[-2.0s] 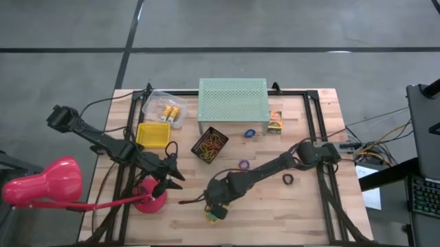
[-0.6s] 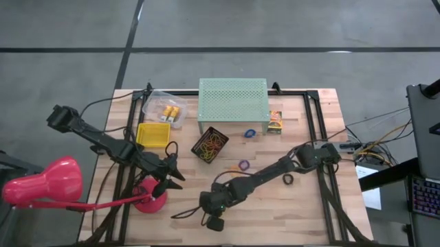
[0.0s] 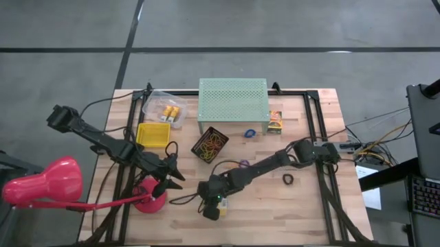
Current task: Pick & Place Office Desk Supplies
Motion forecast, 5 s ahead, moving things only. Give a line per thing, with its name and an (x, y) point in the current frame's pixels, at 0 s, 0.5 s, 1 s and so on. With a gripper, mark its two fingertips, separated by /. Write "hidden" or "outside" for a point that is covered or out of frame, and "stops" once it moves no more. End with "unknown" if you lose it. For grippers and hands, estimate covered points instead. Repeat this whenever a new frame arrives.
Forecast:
yellow and green card pack: (219, 206) (205, 205) (205, 205) (206, 204) (205, 198) (206, 190) stops
robot's left gripper: (184, 181)/(182, 189) (184, 181)/(182, 189) (184, 181)/(182, 189) (184, 181)/(182, 189) (185, 178)/(183, 187) (185, 178)/(186, 184) (185, 178)/(185, 184) (185, 178)/(185, 184) (185, 177)/(186, 182) (184, 175)/(186, 180) (186, 171)/(190, 175)
robot's right gripper: (204, 204)/(204, 204) (202, 196)/(202, 196) (205, 212)/(205, 212) (210, 212)/(210, 212) (211, 203)/(211, 203) (213, 197)/(213, 197) stops

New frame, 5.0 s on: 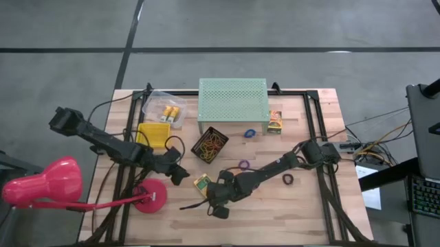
robot's left gripper: (186, 171)/(190, 175) (189, 173)/(193, 177) (191, 174)/(195, 178) (193, 175)/(197, 179) (196, 176)/(199, 179) (200, 180)/(203, 184) stops
robot's right gripper: (216, 197)/(216, 197) (216, 197)/(216, 197) (216, 197)/(216, 197) (216, 197)/(216, 197) (217, 197)/(217, 197) (216, 197)/(216, 197) (216, 197)/(216, 197) (216, 197)/(216, 197) (216, 197)/(216, 197) (215, 197)/(215, 197) (226, 187)/(226, 187)

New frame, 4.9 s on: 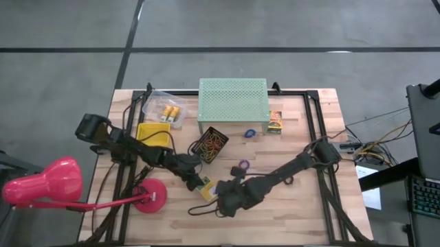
yellow and green card pack: (207, 189) (201, 184) (196, 176) (179, 138) (167, 108) (167, 107) (167, 105) (167, 104) (167, 105) (171, 111) (173, 114)
robot's left gripper: (202, 183)/(203, 185) (198, 179)/(198, 180) (192, 170)/(193, 172) (173, 135)/(175, 136) (159, 107)/(162, 108) (153, 98)/(156, 98) (163, 101)/(166, 101) (168, 104)/(171, 104) stops
robot's right gripper: (223, 188)/(223, 188) (234, 181)/(234, 181) (238, 178)/(238, 178) (242, 176)/(242, 176) stops

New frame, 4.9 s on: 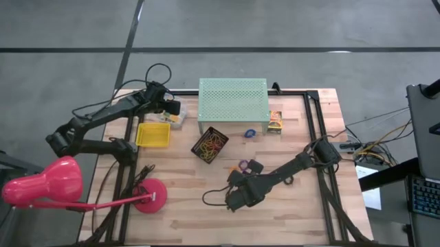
robot's left gripper: (167, 104)/(173, 105) (177, 95)/(181, 97) (178, 111)/(179, 115) (183, 143)/(183, 148) (184, 149)/(184, 154) stops
robot's right gripper: (241, 176)/(241, 176) (241, 176)/(241, 176) (241, 176)/(241, 176) (250, 166)/(250, 166) (270, 146)/(270, 146) (285, 129)/(285, 129) (286, 122)/(286, 122) (284, 129)/(284, 129) (279, 125)/(279, 125) (280, 126)/(280, 126) (279, 122)/(279, 122)

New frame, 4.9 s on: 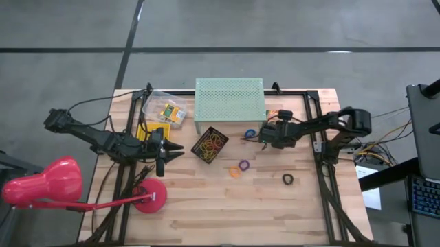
colorful crayon box: (273, 121) (273, 121) (272, 121) (272, 121) hidden hidden hidden (270, 162) (271, 159) (262, 167) (253, 182)
robot's right gripper: (279, 124)/(279, 124) (277, 118)/(277, 118) (271, 121)/(271, 121) (273, 126)/(273, 126) (271, 130)/(271, 130) (271, 141)/(271, 141) (268, 162)/(268, 162) (264, 157)/(264, 157) (269, 151)/(269, 151) (271, 160)/(271, 160) (265, 178)/(265, 178)

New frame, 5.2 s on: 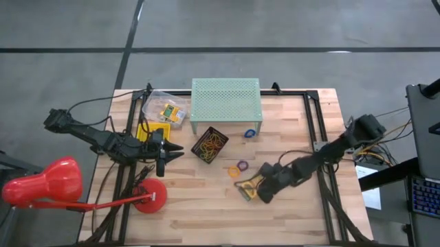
colorful crayon box: (250, 188) (225, 207) (201, 211) (191, 193) (191, 183) stops
robot's left gripper: (184, 148)/(184, 154) (184, 149)/(184, 154) (184, 149)/(184, 154) (184, 149)/(184, 154) (184, 149)/(184, 154) (184, 151)/(184, 157) (182, 170)/(181, 177) (184, 185)/(181, 190) stops
robot's right gripper: (261, 187)/(261, 187) (237, 213)/(237, 213) (209, 212)/(209, 212) (198, 190)/(198, 189) (197, 179)/(197, 179) (204, 176)/(204, 176) (237, 154)/(237, 154) (252, 149)/(252, 149) stops

